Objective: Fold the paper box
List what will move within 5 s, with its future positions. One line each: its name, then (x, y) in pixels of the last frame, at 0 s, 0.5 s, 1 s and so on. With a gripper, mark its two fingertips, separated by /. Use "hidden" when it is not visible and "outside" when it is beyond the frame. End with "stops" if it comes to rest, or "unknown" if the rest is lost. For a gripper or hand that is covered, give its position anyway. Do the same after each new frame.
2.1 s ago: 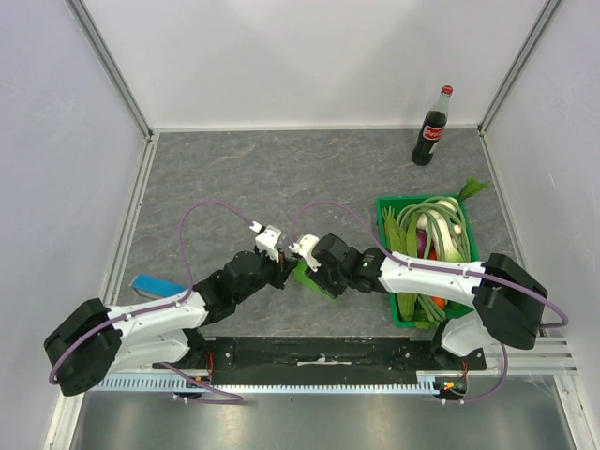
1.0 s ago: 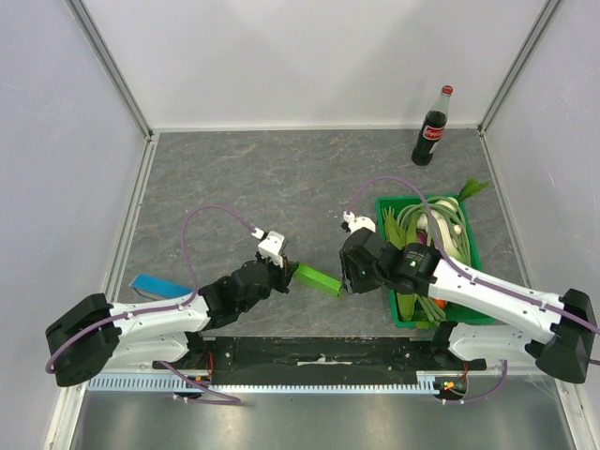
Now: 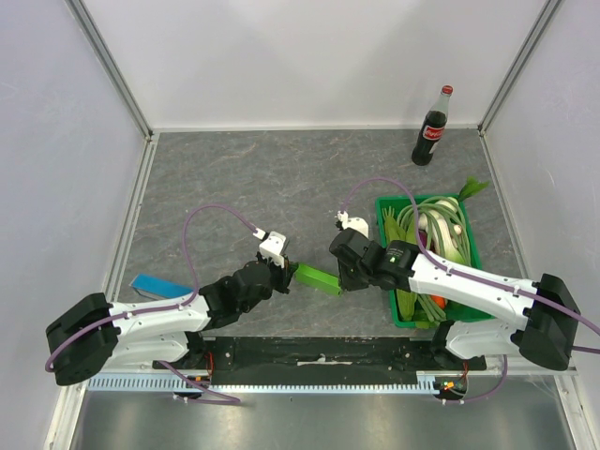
robot's right gripper: (341, 282)/(343, 282) (342, 280)/(345, 279) (346, 280)/(350, 279) (343, 279)/(345, 279) (343, 279)/(343, 279) (343, 280)/(343, 280) (342, 281)/(342, 281) (345, 283)/(345, 283) (344, 285)/(344, 285) (345, 287)/(345, 287) (334, 287)/(355, 276)

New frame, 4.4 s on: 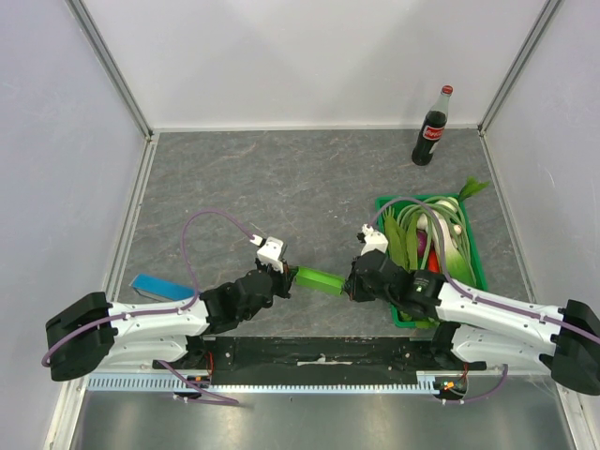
green paper box: (320, 281) (319, 281) (318, 281) hidden (320, 275) (325, 262) (332, 256) (328, 258) (319, 257) (311, 255) (310, 253)
robot's left gripper: (297, 268)/(297, 268) (295, 268)/(295, 268) (295, 268)/(295, 268) (296, 269)/(296, 269) (293, 270)/(293, 270) (289, 274)/(292, 276) (274, 263)/(290, 266) (284, 248)/(305, 250) (291, 240)/(309, 241) (255, 239)/(275, 240) (242, 252)/(266, 249)
robot's right gripper: (344, 287)/(344, 287) (337, 289)/(357, 281) (319, 292)/(333, 270) (320, 288)/(328, 273) (318, 287)/(322, 281) (323, 277)/(324, 276) (313, 276)/(329, 260) (338, 258)/(358, 253) (334, 266)/(353, 267) (323, 265)/(344, 254) (312, 274)/(334, 260)

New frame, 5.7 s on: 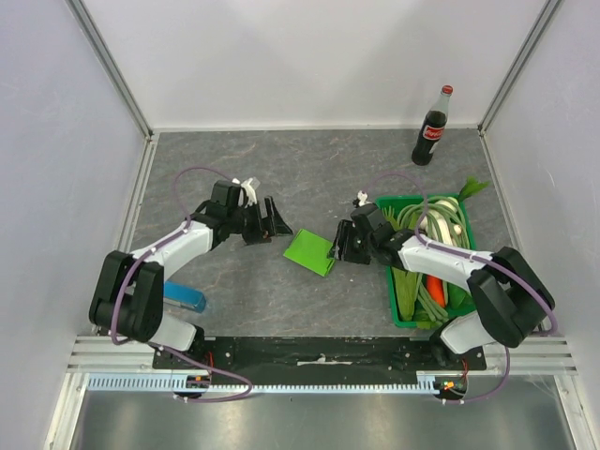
green paper box: (311, 252) (315, 253) (314, 255) (315, 253) (307, 251) (297, 250) hidden (307, 225) (310, 227) stops
robot's left gripper: (272, 239)/(291, 233) (280, 241)/(296, 236) (287, 252)/(301, 247) (300, 250)/(305, 248) (288, 249)/(291, 243) (280, 254)/(282, 247) (270, 251)/(276, 230) (270, 228)/(284, 229) (270, 209)/(279, 213) (283, 204)/(290, 208) (291, 212)/(293, 213)
robot's right gripper: (329, 255)/(344, 258) (335, 259)/(339, 260) (339, 258)/(339, 258) (338, 256)/(338, 256) (292, 270)/(310, 247) (311, 257)/(318, 243) (319, 247)/(322, 241) (319, 238)/(321, 232) (325, 234)/(327, 229) stops

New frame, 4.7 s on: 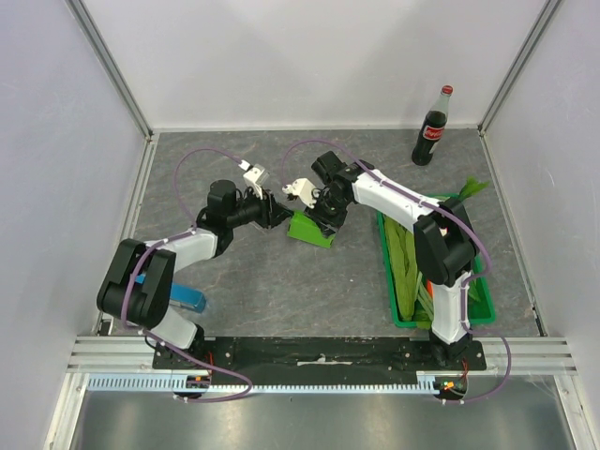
robot's left gripper: (287, 208)/(293, 212) (291, 211)/(292, 212) (293, 211)/(293, 211) (294, 214)/(294, 214) (294, 218)/(294, 218) (292, 222)/(292, 222) stops
robot's right gripper: (326, 235)/(328, 230) (326, 235)/(328, 230) (326, 236)/(328, 231) (326, 238)/(328, 233) (327, 240)/(329, 235) (326, 242)/(329, 235) (315, 232)/(330, 216) (331, 222)/(351, 214) (342, 235)/(349, 233) (341, 232)/(343, 231) (339, 231)/(343, 229)

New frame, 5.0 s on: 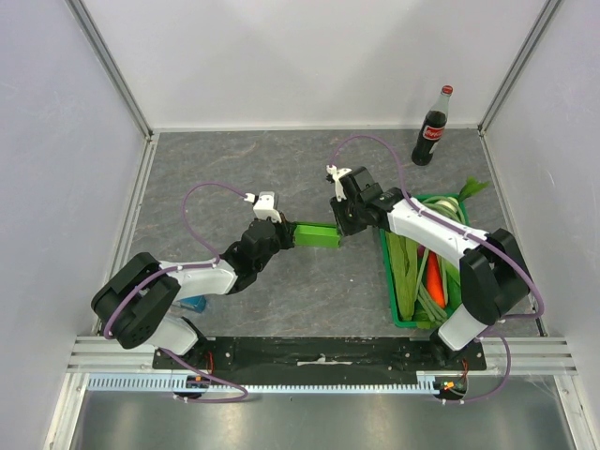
robot's right gripper: (339, 231)/(343, 230) (338, 229)/(338, 229) (336, 231)/(338, 231) (334, 228)/(341, 226) (340, 227)/(340, 227) (339, 226)/(339, 226) (339, 228)/(339, 228) (339, 232)/(339, 232) (340, 234)/(340, 234) (333, 232)/(347, 228) (333, 245)/(348, 221)

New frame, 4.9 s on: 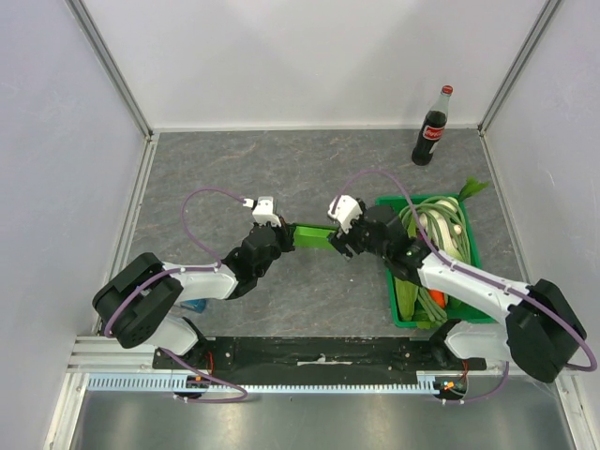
robot's left gripper: (294, 226)/(294, 226) (294, 226)/(294, 226) (295, 225)/(295, 225) (295, 224)/(295, 224) (295, 224)/(295, 224) (295, 224)/(295, 224) (295, 223)/(295, 223) (295, 223)/(295, 223) (295, 223)/(295, 223) (295, 224)/(295, 224) (276, 254)/(290, 254)
robot's right gripper: (332, 241)/(348, 219) (325, 255)/(330, 225) (321, 254)/(322, 227) (316, 250)/(316, 227) (313, 246)/(314, 226) (312, 240)/(315, 213) (311, 240)/(312, 217) (311, 238)/(312, 220) (310, 236)/(311, 222) (309, 235)/(310, 227) (308, 232)/(309, 228)

